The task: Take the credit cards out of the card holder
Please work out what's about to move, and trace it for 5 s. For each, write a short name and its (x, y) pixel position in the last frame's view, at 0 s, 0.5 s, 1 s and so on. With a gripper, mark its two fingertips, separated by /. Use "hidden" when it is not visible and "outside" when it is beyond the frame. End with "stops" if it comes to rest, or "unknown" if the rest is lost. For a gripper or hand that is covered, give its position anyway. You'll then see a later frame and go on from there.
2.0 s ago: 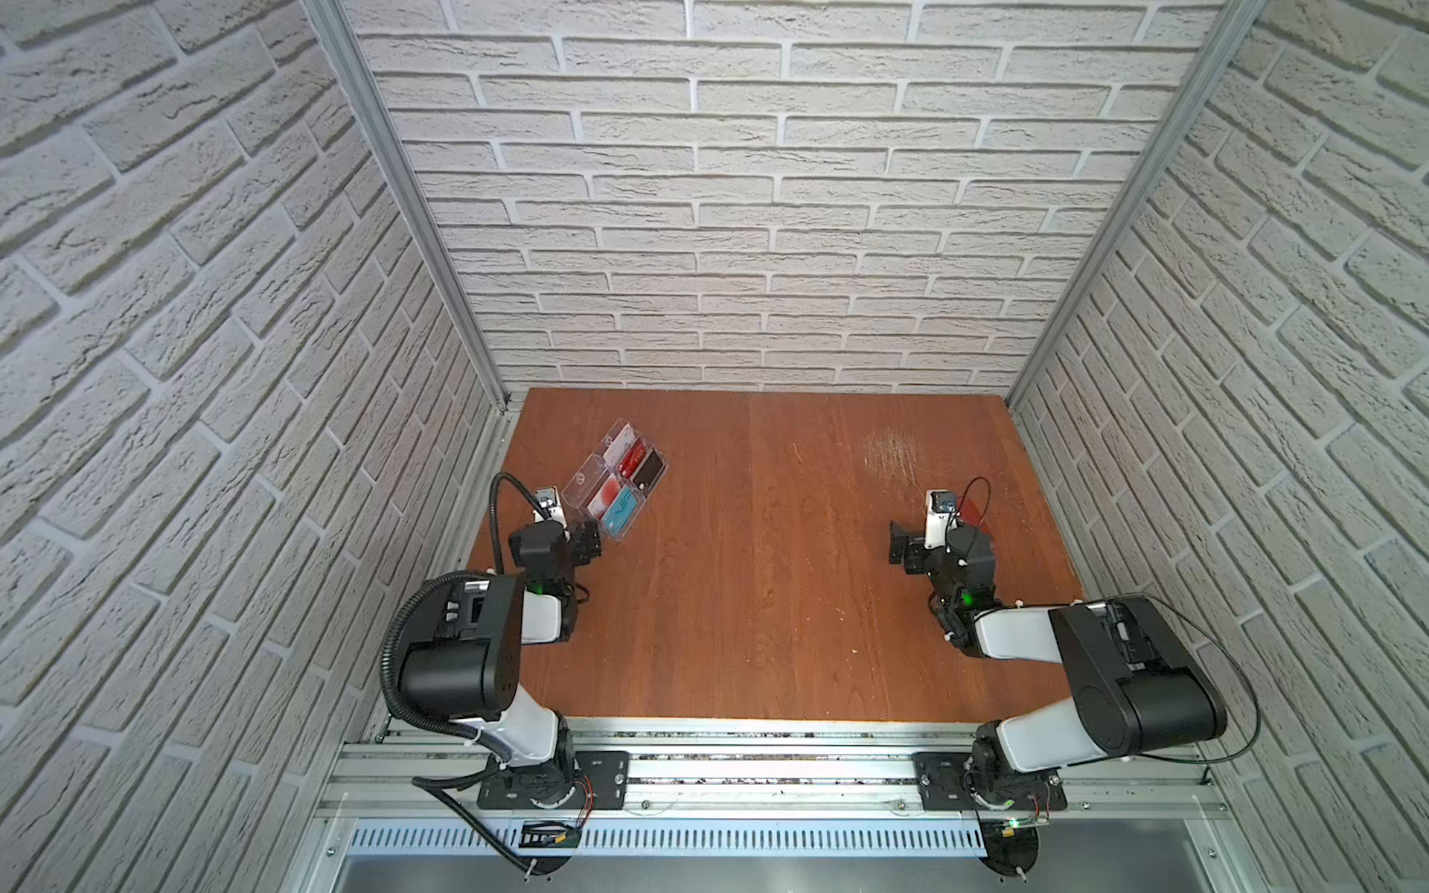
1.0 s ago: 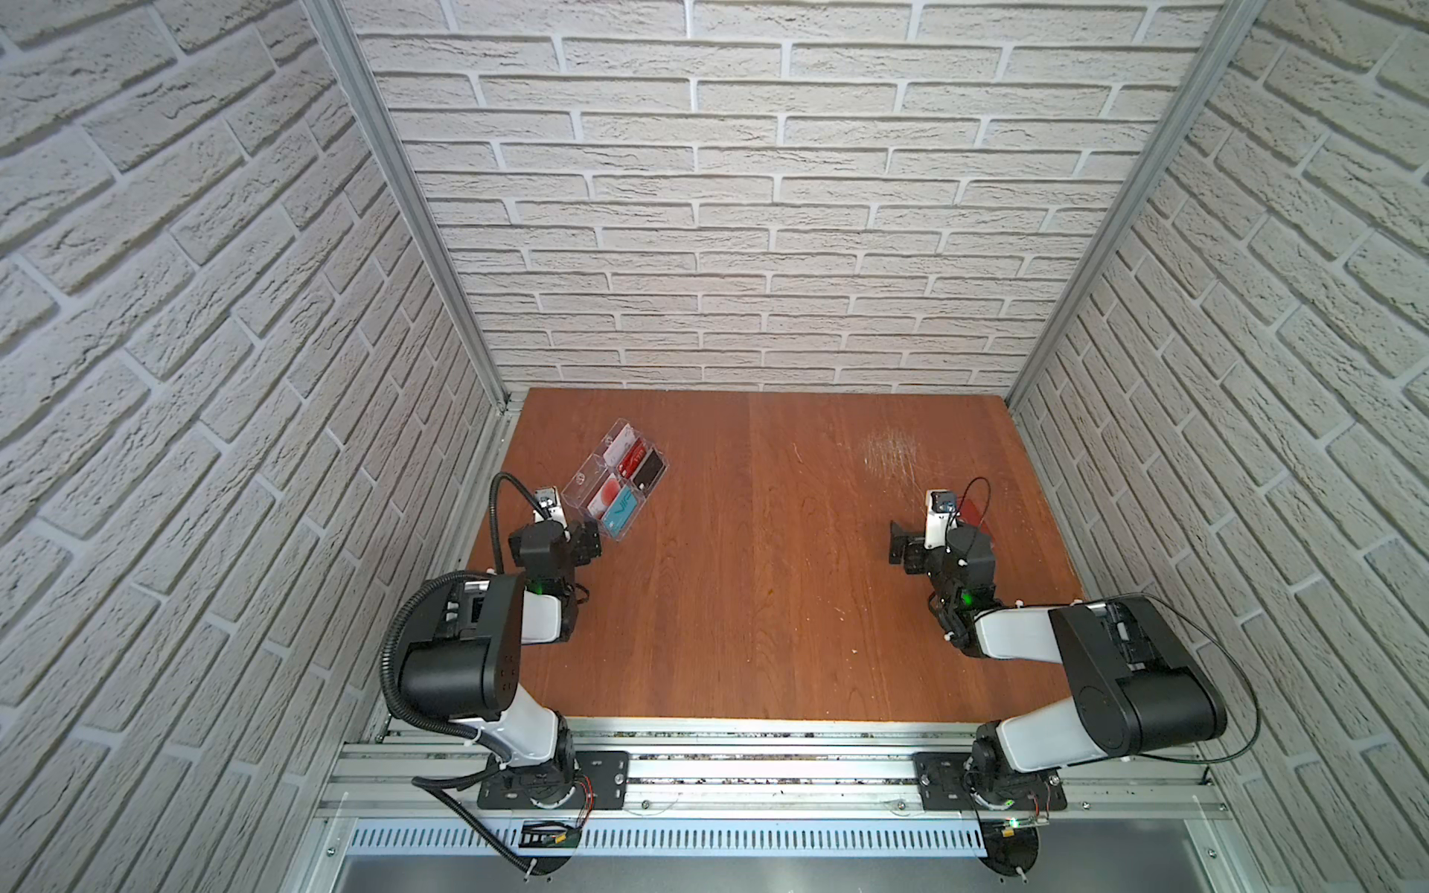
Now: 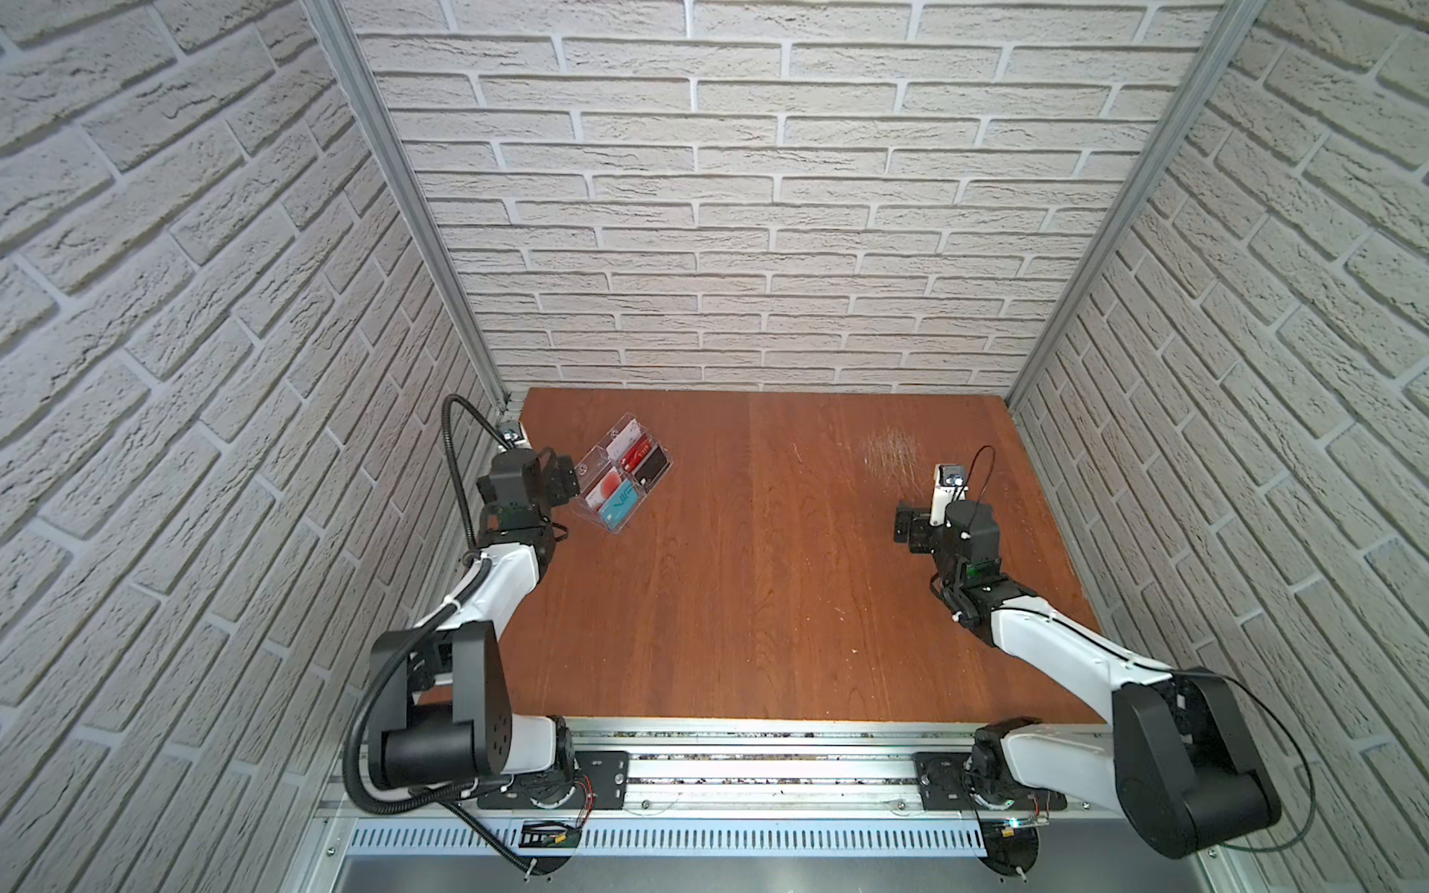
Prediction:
clear acrylic card organizer: (618, 473) (618, 473) (618, 473) (618, 473) (618, 473) (621, 478) (641, 484) (670, 491) (682, 503) stops
left gripper: (576, 487)/(569, 462) (572, 505)/(565, 478) (565, 502)/(560, 478) (574, 465)/(576, 446) (585, 442)/(589, 422) (636, 422)/(630, 402) (672, 420)/(665, 400) (717, 420)/(708, 400) (747, 430)/(738, 410) (770, 438)/(761, 417) (732, 429)/(728, 400)
right gripper: (898, 540)/(900, 507) (844, 487)/(840, 453) (730, 493)/(714, 469) (719, 500)/(702, 476) (728, 500)/(712, 476) (753, 493)/(737, 467) (773, 502)/(759, 476) (808, 511)/(797, 482) (834, 522)/(827, 490) (855, 538)/(853, 502) (849, 540)/(849, 505)

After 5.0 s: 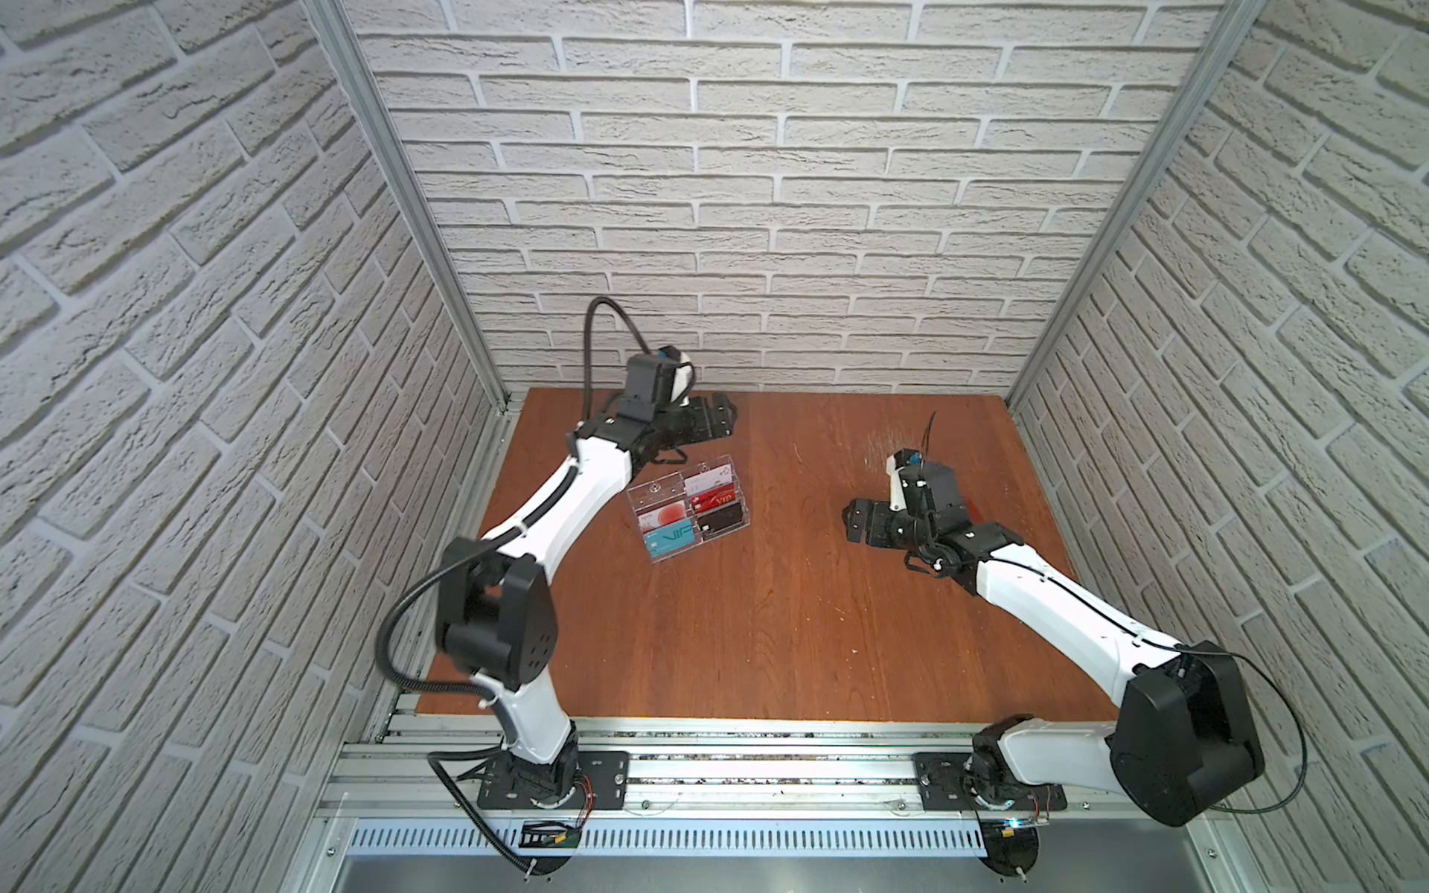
red card holder wallet: (967, 525) (967, 525) (967, 525) hidden hidden (967, 525) (967, 525) (967, 525) (953, 538) (936, 553) (933, 556)
left gripper: (732, 429)/(728, 400) (632, 498)/(634, 473) (646, 482)/(646, 460) (668, 469)/(668, 449) (724, 474)/(723, 450) (789, 483)/(787, 455) (853, 496)/(851, 464) (853, 493)/(851, 462) (855, 496)/(853, 467) (864, 514)/(862, 482) (869, 536)/(867, 503)
right gripper: (849, 540)/(849, 505) (768, 522)/(755, 496) (749, 513)/(737, 489) (752, 512)/(742, 489) (818, 508)/(818, 482) (899, 503)/(910, 473) (931, 498)/(942, 469) (924, 496)/(933, 467) (915, 507)/(924, 478) (911, 523)/(922, 492) (922, 530)/(937, 499)

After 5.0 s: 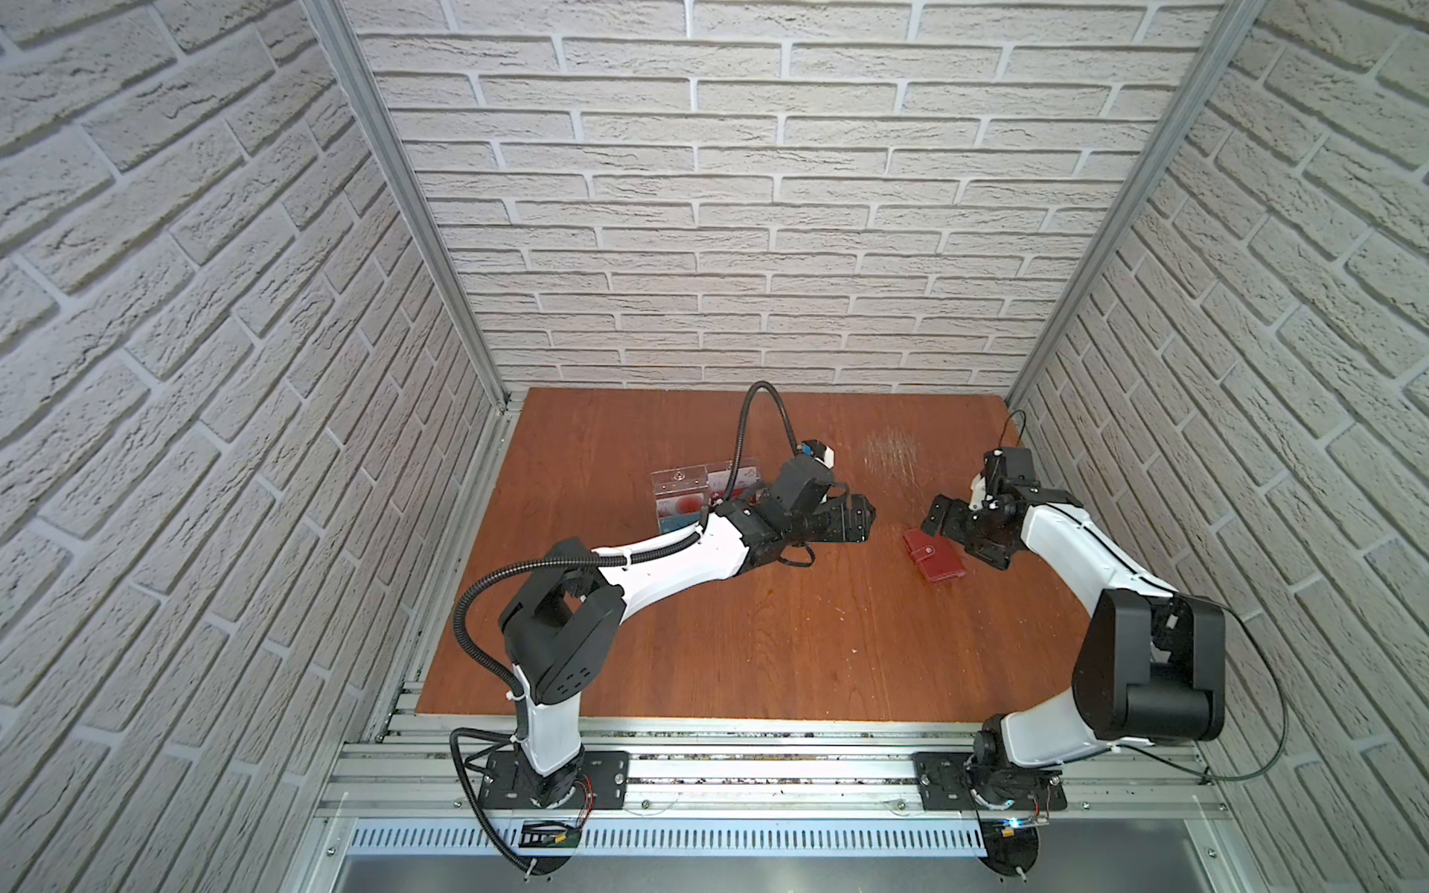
red card holder wallet: (933, 556) (932, 555) (920, 551) (906, 548) (881, 553) (855, 564) (849, 567) stops
left gripper: (869, 536)/(866, 502) (868, 544)/(868, 511) (853, 545)/(850, 513) (843, 533)/(838, 502) (840, 529)/(833, 500) (834, 533)/(826, 504) (839, 537)/(830, 508) (849, 542)/(840, 514) stops
right gripper: (922, 529)/(938, 498) (913, 538)/(928, 507) (901, 534)/(915, 502) (896, 523)/(911, 491) (866, 535)/(880, 504) (855, 544)/(872, 515) (859, 559)/(877, 531) (854, 567)/(872, 541) (849, 567)/(866, 545) stops

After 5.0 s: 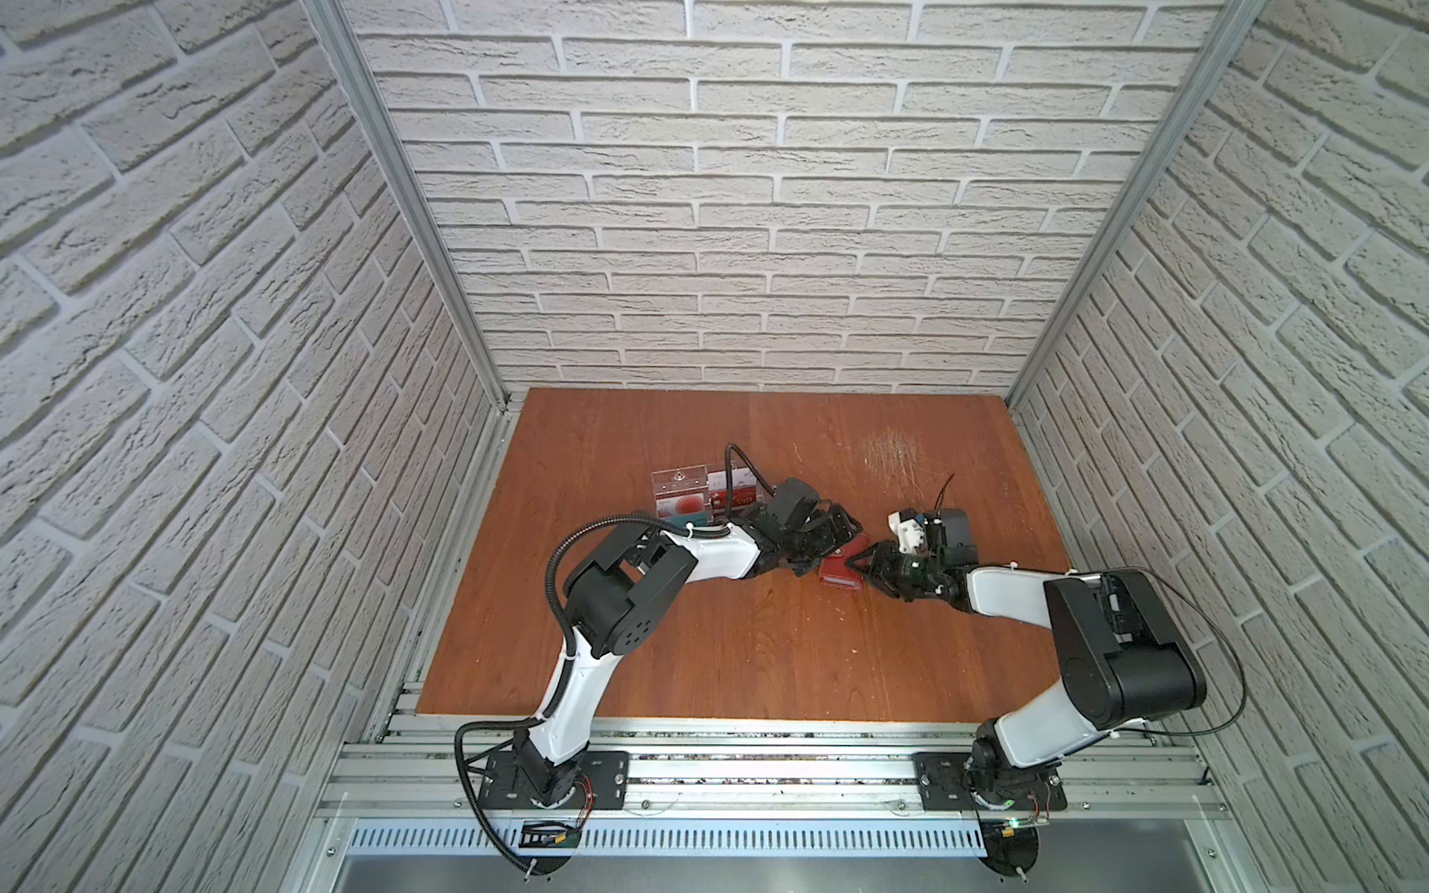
left gripper: (855, 538)/(849, 513) (851, 529)/(840, 507) (853, 531)/(842, 511) (859, 540)/(852, 523) (861, 549)/(857, 534) (860, 554)/(857, 541) (860, 558)/(857, 546) (860, 560)/(857, 549) (855, 564)/(853, 552) (848, 568)/(848, 557) (834, 580)/(832, 568)

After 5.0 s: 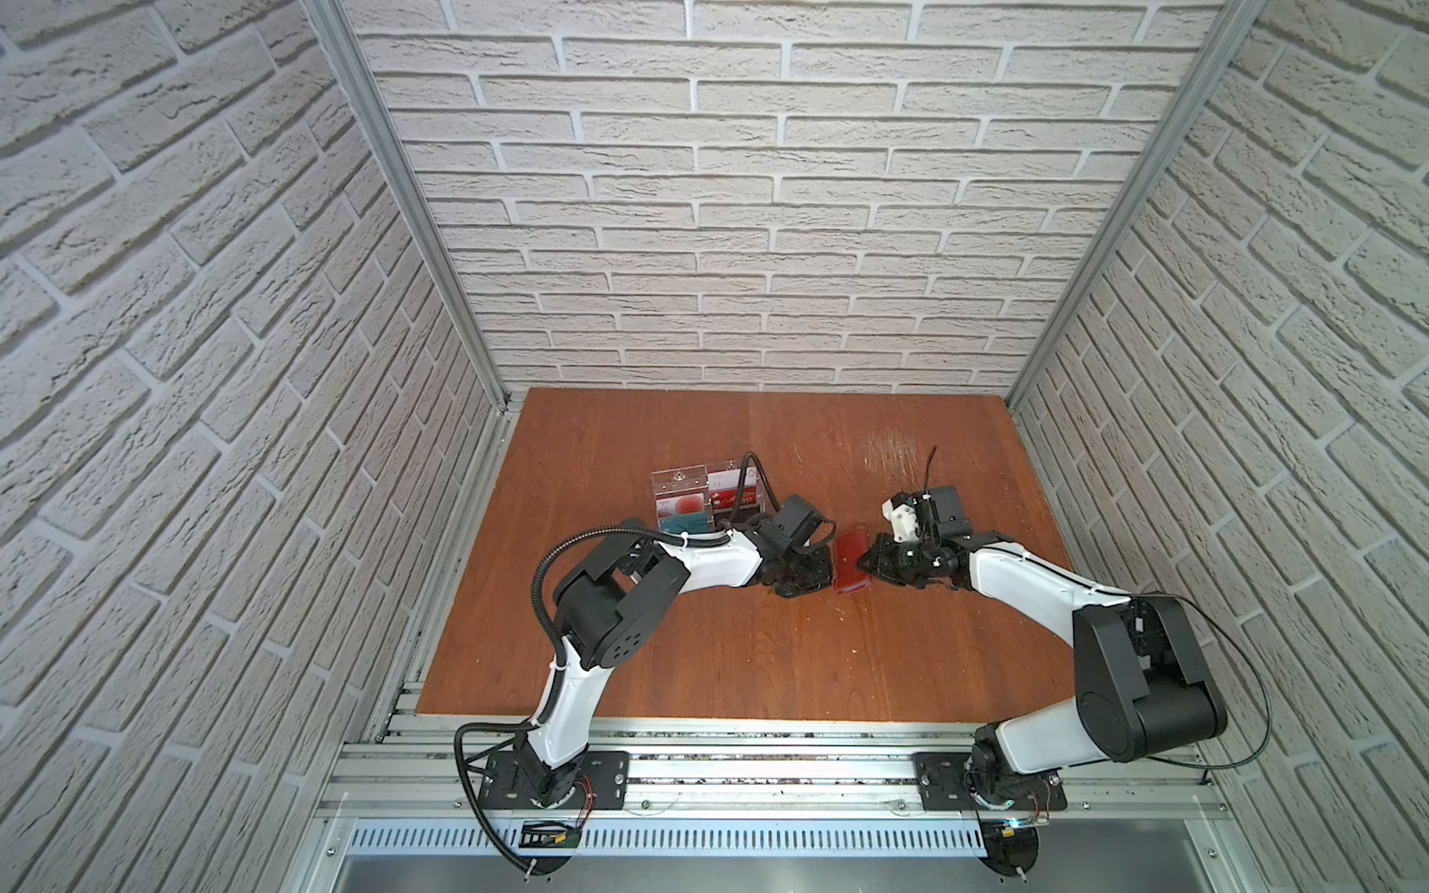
red card holder wallet: (851, 558) (849, 568) (835, 573) (819, 576) stops
left gripper: (833, 580)/(831, 569) (824, 575)/(822, 564) (810, 572)/(809, 562) (799, 565)/(799, 556) (799, 562)/(799, 553) (795, 558)/(795, 549) stops
right gripper: (857, 567)/(862, 558) (848, 569)/(857, 555) (827, 571)/(836, 549) (810, 574)/(819, 545) (804, 576)/(813, 547) (812, 575)/(821, 544) (828, 566)/(837, 537) (846, 559)/(855, 532) (822, 551)/(833, 525) (805, 561)/(816, 534) (810, 562)/(820, 535)

